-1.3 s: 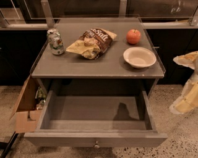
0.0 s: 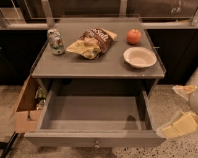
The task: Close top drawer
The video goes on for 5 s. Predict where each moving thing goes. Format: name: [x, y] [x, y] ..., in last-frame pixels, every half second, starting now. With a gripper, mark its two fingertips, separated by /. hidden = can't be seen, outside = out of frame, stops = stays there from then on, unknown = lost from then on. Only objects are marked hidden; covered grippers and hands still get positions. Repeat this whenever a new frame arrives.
robot gripper with yellow fingers: [173, 88]/[158, 132] [170, 96]/[155, 135] [163, 105]/[156, 123] [158, 112]/[158, 115] [154, 119]/[155, 122] [151, 127]/[151, 130] [149, 133]/[149, 136] [147, 140]/[147, 142] [146, 143]/[146, 145] [144, 144]/[144, 146] [141, 143]/[141, 145]

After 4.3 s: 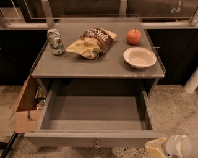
gray wooden drawer: [97, 114] [97, 112] [97, 108] [97, 105] [97, 102] [97, 98] [97, 96] [97, 95] [97, 92] [98, 90] [98, 88]
robot gripper with yellow fingers: [145, 144]/[145, 147] [142, 143]/[142, 146] [139, 139]/[139, 141] [136, 133]/[136, 135] [135, 128]/[135, 130] [132, 124]/[133, 126] [131, 118]/[131, 121] [130, 117]/[131, 119] [128, 113]/[128, 115] [125, 108]/[126, 111] [123, 104]/[123, 106]

